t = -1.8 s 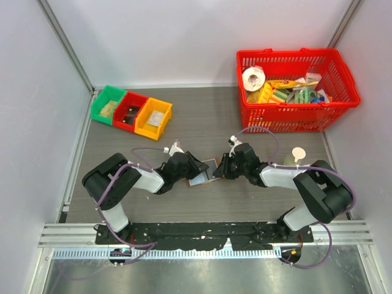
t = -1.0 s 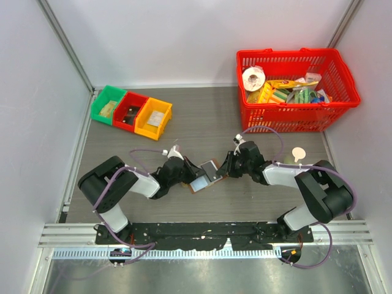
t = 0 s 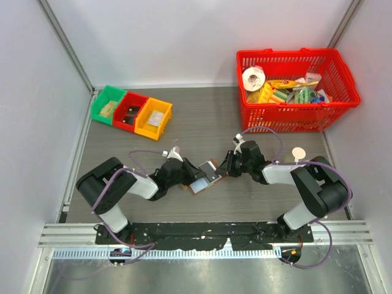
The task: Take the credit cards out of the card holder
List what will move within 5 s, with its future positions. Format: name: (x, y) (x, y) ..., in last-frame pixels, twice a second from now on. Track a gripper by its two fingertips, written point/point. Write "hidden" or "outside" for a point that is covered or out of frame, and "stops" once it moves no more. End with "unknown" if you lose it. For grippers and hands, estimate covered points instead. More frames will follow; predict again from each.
black card: (209, 173) (207, 174) (205, 175) (203, 176) (200, 178) (196, 180) stops
robot's left gripper: (204, 174)/(205, 174) (203, 175)/(203, 175) (201, 176)/(204, 174) (201, 175)/(202, 175) (195, 178)/(195, 178) (190, 178)/(190, 178) (187, 181)/(190, 181) (187, 182)/(191, 181) (188, 185)/(190, 185) stops
robot's right gripper: (216, 172)/(217, 173) (216, 172)/(217, 173) (215, 172)/(217, 172) (215, 172)/(217, 172) (216, 172)/(218, 172) (208, 164)/(216, 162) (199, 164)/(205, 160) (198, 176)/(205, 175) (196, 175)/(202, 174) (195, 173)/(201, 172) (193, 171)/(197, 170)

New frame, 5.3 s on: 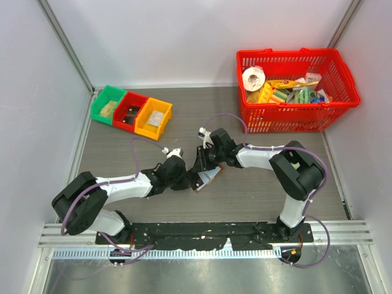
black card: (194, 179) (194, 179) (193, 166) (194, 155) (196, 153) (198, 155) (201, 162) (201, 166) (201, 156) (201, 142) (200, 128)
robot's left gripper: (190, 185)/(191, 184) (189, 184)/(192, 184) (174, 170)/(189, 165) (184, 161)/(193, 156) (191, 153)/(191, 153) (193, 156)/(194, 156) (197, 163)/(197, 163) (198, 169)/(198, 169) (185, 141)/(198, 159) (179, 133)/(195, 134) (190, 125)/(195, 123)
robot's right gripper: (192, 171)/(195, 171) (193, 172)/(193, 172) (196, 155)/(196, 155) (197, 147)/(197, 147) (201, 147)/(202, 147) (207, 150)/(216, 140) (206, 164)/(209, 153) (208, 166)/(208, 164) (209, 151)/(209, 151) (209, 135)/(209, 135) (206, 130)/(206, 130)

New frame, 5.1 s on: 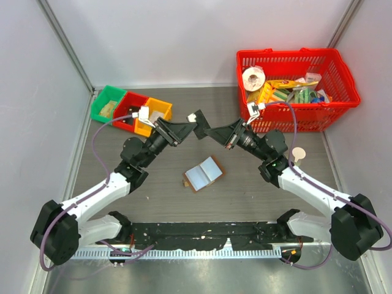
black card: (200, 124) (176, 119) (150, 113) (130, 108) (130, 112) stops
robot's left gripper: (192, 124)/(195, 123) (194, 122)/(194, 122) (153, 112)/(153, 112) (125, 102)/(125, 101) (125, 107)/(125, 107) (126, 113)/(127, 110) (120, 120)/(124, 108) (137, 127)/(146, 115) (170, 165)/(185, 159) (177, 181)/(189, 178) (182, 184)/(184, 183)
robot's right gripper: (205, 131)/(205, 131) (204, 131)/(205, 131) (208, 137)/(215, 136) (218, 142)/(230, 141) (220, 143)/(233, 141) (221, 142)/(234, 141) (225, 144)/(238, 142) (221, 157)/(234, 155) (201, 173)/(212, 166) (198, 183)/(208, 175) (196, 185)/(207, 177)

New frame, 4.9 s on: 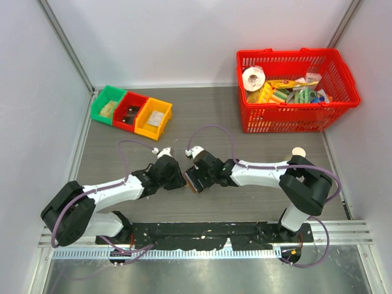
robot's left gripper: (181, 183)/(186, 182) (182, 185)/(182, 185) (180, 186)/(180, 186) stops
robot's right gripper: (196, 186)/(207, 177) (200, 182)/(207, 177) (214, 168)/(224, 165) (191, 178)/(203, 169) (193, 187)/(203, 178) (198, 181)/(206, 175) (194, 184)/(204, 175) (192, 187)/(202, 178) (197, 181)/(204, 175) (198, 178)/(204, 172) (202, 171)/(211, 165)

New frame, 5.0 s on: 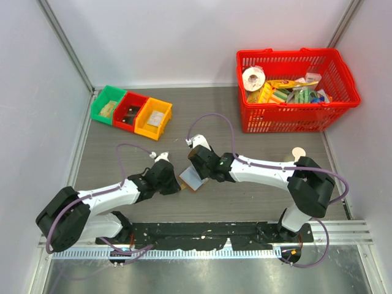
brown card holder: (197, 173) (196, 176) (195, 176) (195, 177) (194, 177) (194, 178) (195, 179) (196, 180) stops
robot's left gripper: (179, 188)/(180, 188) (176, 187)/(176, 187) (161, 174)/(174, 171) (183, 163)/(193, 160) (188, 172)/(195, 168) (191, 173)/(198, 169) (194, 174)/(198, 171) (196, 173)/(196, 172) (191, 179)/(191, 179) stops
robot's right gripper: (202, 170)/(211, 165) (198, 172)/(206, 167) (206, 170)/(209, 168) (206, 167)/(207, 167) (205, 170)/(206, 170) (204, 170)/(206, 170) (204, 170)/(206, 170) (205, 171)/(206, 170) (206, 171)/(207, 171) (204, 171)/(206, 171) (200, 175)/(202, 175)

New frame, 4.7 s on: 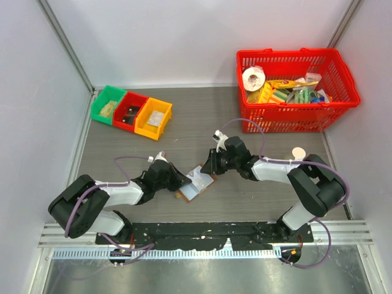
silver card: (199, 179) (198, 179) (198, 179) (198, 180) (189, 185) (185, 182) (190, 176) (194, 175) (192, 163) (198, 143) (197, 138)
robot's left gripper: (190, 180)/(191, 180) (190, 181)/(190, 180) (189, 181)/(192, 178) (191, 179)/(191, 179) (183, 183)/(184, 183) (179, 181)/(179, 181) (191, 177)/(191, 177) (193, 177)/(193, 177) (174, 155)/(189, 166) (172, 152)/(183, 152) (181, 143)/(187, 142)
robot's right gripper: (201, 171)/(203, 171) (201, 175)/(202, 175) (201, 175)/(202, 175) (201, 176)/(203, 175) (202, 175)/(203, 175) (202, 165)/(208, 162) (201, 176)/(204, 163) (199, 176)/(198, 172) (200, 165)/(200, 165) (206, 148)/(206, 148) (202, 144)/(202, 144)

